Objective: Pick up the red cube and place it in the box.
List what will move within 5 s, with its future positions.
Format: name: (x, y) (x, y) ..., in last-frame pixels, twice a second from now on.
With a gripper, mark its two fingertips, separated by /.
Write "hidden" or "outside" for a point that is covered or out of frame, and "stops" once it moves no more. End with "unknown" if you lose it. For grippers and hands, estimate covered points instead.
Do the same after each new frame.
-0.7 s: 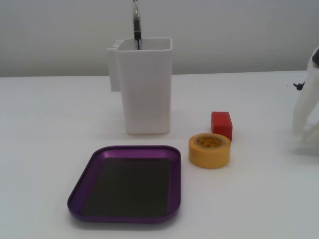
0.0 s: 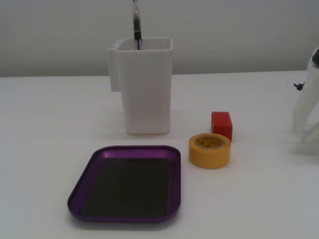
red block: (222, 126) (222, 126) (222, 126) (222, 126) (222, 126) (222, 126) (222, 126) (222, 126) (222, 126) (243, 134) (243, 129)
white gripper: (297, 135)/(303, 141) (297, 135)/(303, 141) (294, 134)/(300, 140) (290, 131)/(296, 137) (279, 112)/(288, 121) (258, 68)/(276, 84) (228, 91)/(270, 99) (208, 119)/(249, 125) (205, 124)/(242, 130) (228, 136)/(256, 134) (223, 131)/(257, 128)

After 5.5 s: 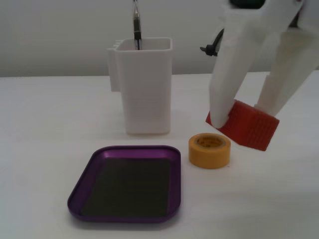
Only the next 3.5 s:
red block: (243, 124) (191, 152) (143, 181) (142, 189) stops
white gripper: (217, 126)/(259, 121) (168, 155)/(208, 153) (126, 183)/(161, 188) (125, 175)/(175, 180) (137, 54)/(195, 67) (243, 54)/(284, 65) (280, 74)/(314, 89) (270, 107)/(305, 129)

